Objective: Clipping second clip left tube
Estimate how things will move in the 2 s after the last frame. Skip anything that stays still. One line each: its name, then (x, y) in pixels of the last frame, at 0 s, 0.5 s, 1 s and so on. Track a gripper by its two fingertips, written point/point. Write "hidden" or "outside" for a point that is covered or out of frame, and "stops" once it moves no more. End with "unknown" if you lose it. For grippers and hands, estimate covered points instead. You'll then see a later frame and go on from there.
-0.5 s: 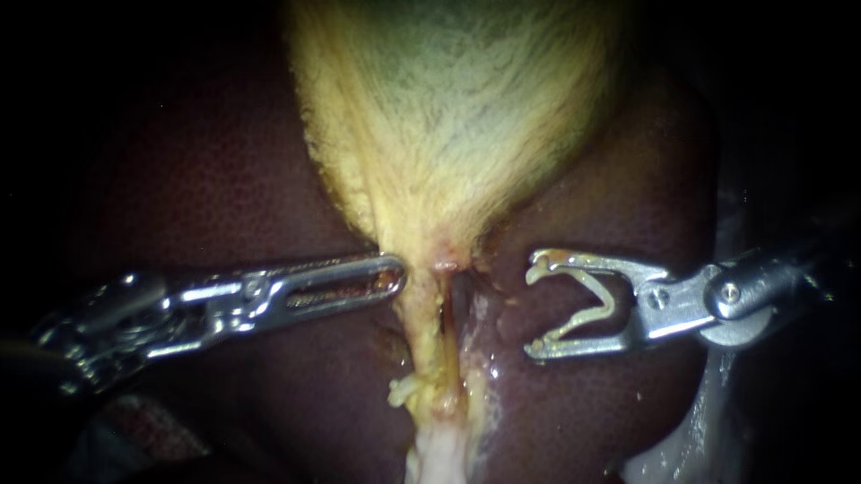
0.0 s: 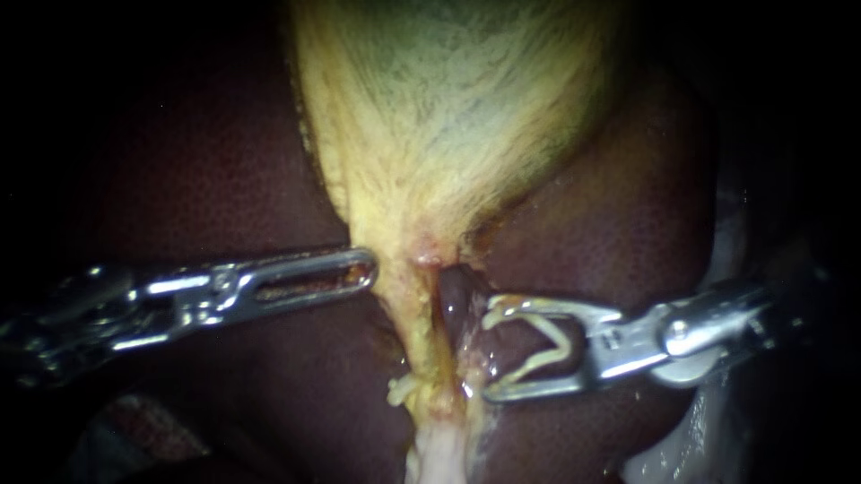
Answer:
white surgical clip: (529, 346) (428, 376) (459, 343) (418, 364) (409, 367)
left gripper: (375, 265)/(374, 273) (342, 258)/(340, 266) (343, 268)/(342, 276) (365, 271)/(364, 279) (371, 270)/(370, 279)
right gripper: (487, 301)/(483, 395) (393, 343)/(385, 422) (426, 305)/(418, 383) (388, 332)/(376, 397) (374, 353)/(368, 380)

